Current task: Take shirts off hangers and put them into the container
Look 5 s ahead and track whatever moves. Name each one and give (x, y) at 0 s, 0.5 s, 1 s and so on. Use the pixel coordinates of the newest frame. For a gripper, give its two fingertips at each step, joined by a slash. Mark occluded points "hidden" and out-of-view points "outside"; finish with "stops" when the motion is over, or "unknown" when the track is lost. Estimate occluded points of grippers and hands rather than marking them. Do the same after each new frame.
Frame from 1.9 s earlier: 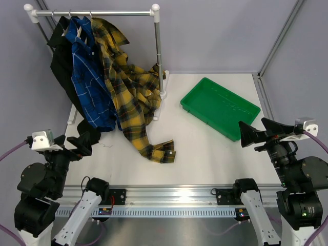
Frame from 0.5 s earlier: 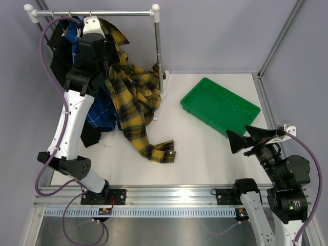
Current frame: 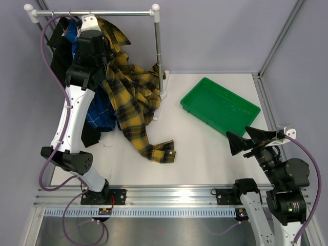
yellow plaid shirt: (131, 92) (131, 92) (129, 94) (126, 98) (123, 103) (125, 108) (139, 126) (145, 134) stops
cream clothes hanger: (97, 31) (101, 30) (102, 40) (105, 53) (112, 67) (125, 77) (151, 104) (164, 118) stops
blue plaid shirt: (94, 79) (94, 79) (93, 79) (92, 76) (91, 73) (93, 74) (97, 79) (99, 81) stops
robot's left gripper: (100, 51)/(101, 51) (101, 49)/(101, 49) (95, 44)/(96, 44) (94, 77)/(94, 77) (86, 83)/(87, 83) (97, 96)/(97, 96) (132, 115)/(133, 115) (143, 123)/(144, 124) stops
robot's right gripper: (228, 131)/(246, 126) (228, 133)/(246, 127) (228, 133)/(246, 127) (228, 133)/(246, 127) (226, 130)/(244, 125) (225, 123)/(242, 119) (218, 118)/(233, 116) (188, 116)/(201, 112) (165, 112)/(174, 108) (159, 111)/(165, 109) (159, 109)/(164, 106)

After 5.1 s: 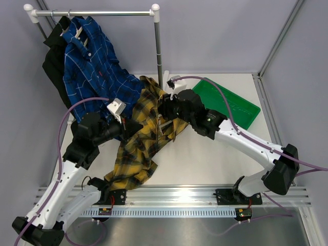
cream clothes hanger: (163, 119) (164, 119) (166, 115) (169, 109) (170, 110) (170, 111) (173, 113) (176, 115) (179, 115) (182, 114) (182, 115)
robot's left gripper: (142, 125)/(143, 125) (143, 125)/(143, 125) (130, 109)/(144, 117) (138, 105)/(151, 109) (154, 116)/(166, 118) (157, 115)/(158, 115) (142, 113)/(142, 113) (131, 113)/(131, 113) (128, 113)/(128, 113) (136, 115)/(145, 115) (147, 119)/(164, 122)
robot's right gripper: (159, 109)/(164, 107) (161, 109)/(162, 108) (170, 106)/(170, 106) (169, 94)/(169, 94) (168, 96)/(168, 96) (167, 98)/(167, 98) (174, 101)/(174, 101) (176, 103)/(176, 103) (177, 104)/(177, 104) (182, 103)/(182, 103) (183, 104)/(183, 104)

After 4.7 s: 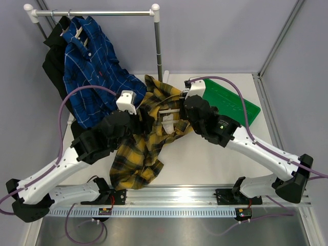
cream clothes hanger: (183, 114) (181, 115) (180, 116) (179, 118) (178, 120) (180, 121) (180, 123) (179, 126) (179, 128) (179, 129) (177, 130)
robot's left gripper: (139, 117)/(153, 118) (148, 121)/(167, 123) (138, 119)/(157, 119) (132, 116)/(146, 114) (134, 109)/(134, 109) (129, 106)/(129, 106) (129, 104)/(129, 104) (131, 104)/(131, 104) (129, 105)/(129, 105) (133, 108)/(133, 108) (120, 112)/(135, 114)
robot's right gripper: (182, 104)/(182, 104) (183, 106)/(183, 106) (184, 106)/(184, 106) (184, 107)/(184, 107) (180, 107)/(180, 107) (181, 109)/(181, 109) (181, 113)/(181, 113) (180, 117)/(180, 117) stops

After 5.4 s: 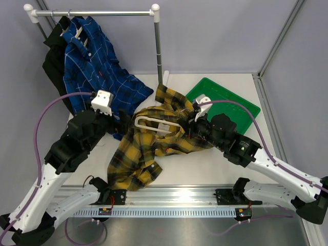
cream clothes hanger: (175, 131) (174, 132) (172, 135) (170, 137) (168, 138) (165, 137) (164, 133) (164, 133) (161, 134) (153, 137) (143, 138)
robot's left gripper: (109, 111)/(130, 117) (128, 116)/(143, 130) (142, 128)/(149, 144) (148, 135)/(149, 140) (148, 142)/(149, 142) (144, 142)/(144, 142) (147, 139)/(147, 140) (147, 141)/(147, 141) (141, 144)/(141, 144) (132, 148)/(132, 148) (122, 152)/(122, 152)
robot's right gripper: (179, 120)/(179, 120) (174, 123)/(174, 123) (174, 127)/(174, 127) (174, 128)/(174, 128) (171, 133)/(177, 124) (177, 132)/(190, 121) (170, 131)/(184, 124) (171, 125)/(171, 125) (184, 122)/(184, 122) (193, 123)/(193, 123) (195, 122)/(195, 122)

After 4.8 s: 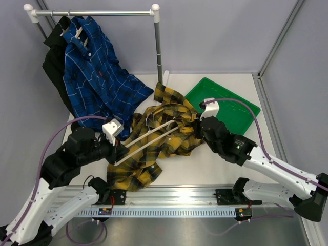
cream clothes hanger: (149, 138) (137, 137) (129, 106) (120, 76) (115, 51) (116, 42) (117, 33) (118, 37) (118, 40) stops
robot's left gripper: (128, 149)/(128, 149) (116, 152)/(116, 152) (105, 134)/(106, 134) (112, 96)/(112, 96) (109, 68)/(110, 68) (113, 59)/(113, 59) (112, 52)/(112, 52) (108, 54)/(119, 55) (82, 66)/(106, 66) (85, 122)/(107, 122) (99, 131)/(118, 131)
robot's right gripper: (194, 123)/(194, 123) (196, 121)/(196, 121) (183, 127)/(183, 127) (164, 150)/(166, 149) (156, 154)/(169, 144) (160, 151)/(173, 140) (161, 152)/(174, 141) (161, 152)/(175, 140) (161, 149)/(176, 139) (155, 146)/(171, 140) (162, 146)/(163, 146)

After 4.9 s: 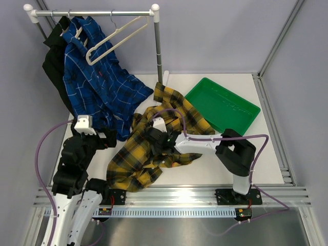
yellow plaid shirt: (156, 140) (169, 126) (182, 111) (196, 105) (192, 124) (192, 126) (193, 126) (194, 126) (194, 126) (192, 126) (201, 114)
robot's right gripper: (156, 148)/(167, 144) (166, 134)/(166, 134) (205, 63)/(205, 63) (245, 45)/(245, 45) (240, 90)/(240, 90) (225, 114)/(227, 115) (216, 93)/(233, 98) (167, 129)/(183, 122) (163, 152)/(175, 141) (165, 145)/(165, 145) (188, 104)/(188, 104)

